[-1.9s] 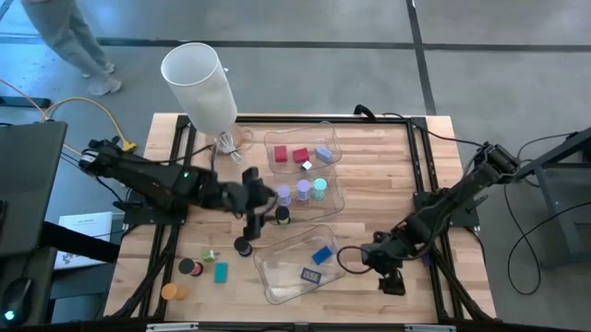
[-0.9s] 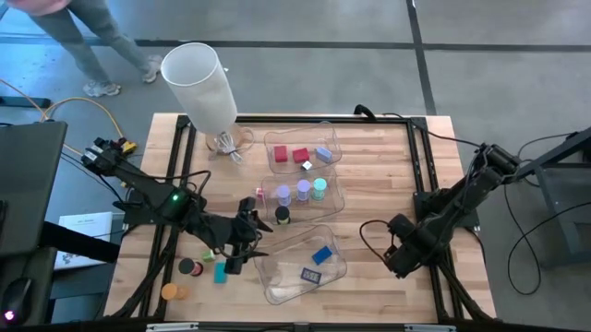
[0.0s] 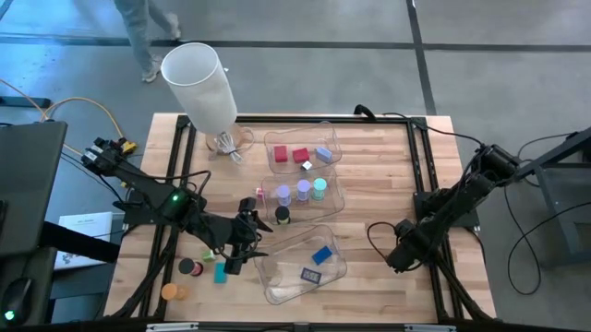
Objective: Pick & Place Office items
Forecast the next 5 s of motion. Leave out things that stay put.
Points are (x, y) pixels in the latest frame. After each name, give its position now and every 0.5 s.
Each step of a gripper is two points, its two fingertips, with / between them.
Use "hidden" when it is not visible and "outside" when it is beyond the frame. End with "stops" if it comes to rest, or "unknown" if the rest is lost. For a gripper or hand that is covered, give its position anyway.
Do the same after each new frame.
purple rectangular stamp: hidden hidden hidden hidden (356, 259) (322, 258) (295, 256) hidden (283, 259) stops
robot's left gripper: (273, 232)/(269, 254) (273, 232)/(269, 254) (275, 235)/(271, 256) (275, 235)/(271, 257) (275, 236)/(270, 258) (275, 239)/(271, 261) (276, 241)/(272, 263) (276, 241)/(272, 263) (273, 242)/(269, 264) (270, 240)/(266, 262) (258, 241)/(253, 263)
robot's right gripper: (410, 256)/(429, 243) (408, 259)/(425, 248) (415, 259)/(421, 255) (400, 261)/(401, 259) (368, 265)/(369, 263) (311, 264)/(311, 261) (294, 261)/(294, 259) (295, 259)/(296, 257) (293, 265)/(296, 255) (294, 268)/(296, 258) (328, 271)/(330, 265)

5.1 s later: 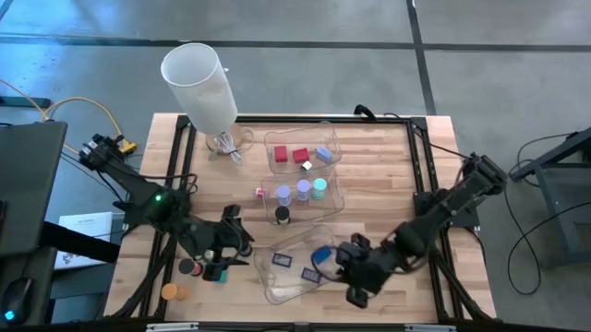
black round stamp with purple base: (243, 246) (243, 246) (243, 246) (243, 246) (243, 246) (243, 246) hidden hidden hidden hidden (274, 256)
robot's left gripper: (254, 242)/(249, 264) (247, 244)/(241, 266) (235, 233)/(231, 254) (236, 237)/(232, 256) (241, 235)/(237, 254) (241, 233)/(237, 252) (244, 230)/(241, 248) (246, 231)/(242, 249) (246, 234)/(243, 248) (242, 229)/(239, 242) (248, 217)/(246, 231)
robot's right gripper: (334, 278)/(335, 273) (338, 286)/(340, 278) (337, 292)/(339, 272) (334, 288)/(336, 267) stops

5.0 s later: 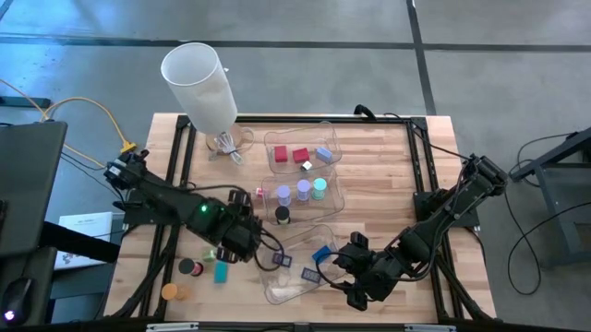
black round stamp with purple base: (274, 256) (284, 199) (293, 206) (303, 209) (301, 210) (300, 212) (300, 213) (299, 214) hidden hidden hidden
robot's left gripper: (248, 217)/(246, 231) (268, 188)/(266, 202) (290, 188)/(287, 202) (302, 192)/(299, 205) (300, 195)/(298, 207) (299, 197)/(297, 209) (298, 202)/(295, 214) stops

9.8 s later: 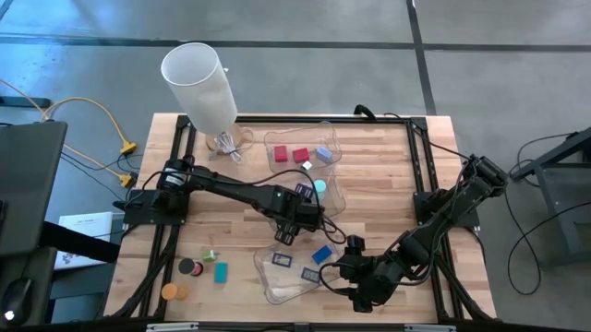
robot's left gripper: (305, 209)/(299, 222) (305, 209)/(299, 222) (307, 209)/(304, 223) (318, 210)/(315, 224) (315, 213)/(312, 227) (314, 214)/(312, 229) stops

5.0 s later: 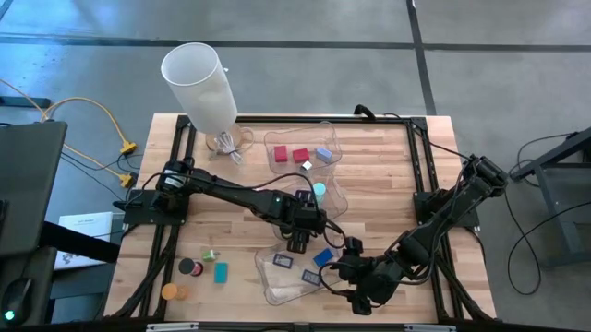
robot's left gripper: (312, 218)/(310, 232) (311, 217)/(309, 232) (312, 214)/(309, 233) (320, 213)/(316, 233) (323, 218)/(316, 238) (275, 216)/(271, 238) (224, 235)/(224, 259) (214, 252)/(216, 277) (211, 258)/(218, 280) (228, 245)/(225, 267) (232, 197)/(228, 218)
robot's right gripper: (332, 293)/(330, 270) (331, 294)/(329, 271) (331, 294)/(329, 271) (331, 294)/(329, 271) (331, 294)/(329, 272) (329, 296)/(327, 274) (328, 297)/(326, 274) (318, 286)/(318, 264) stops

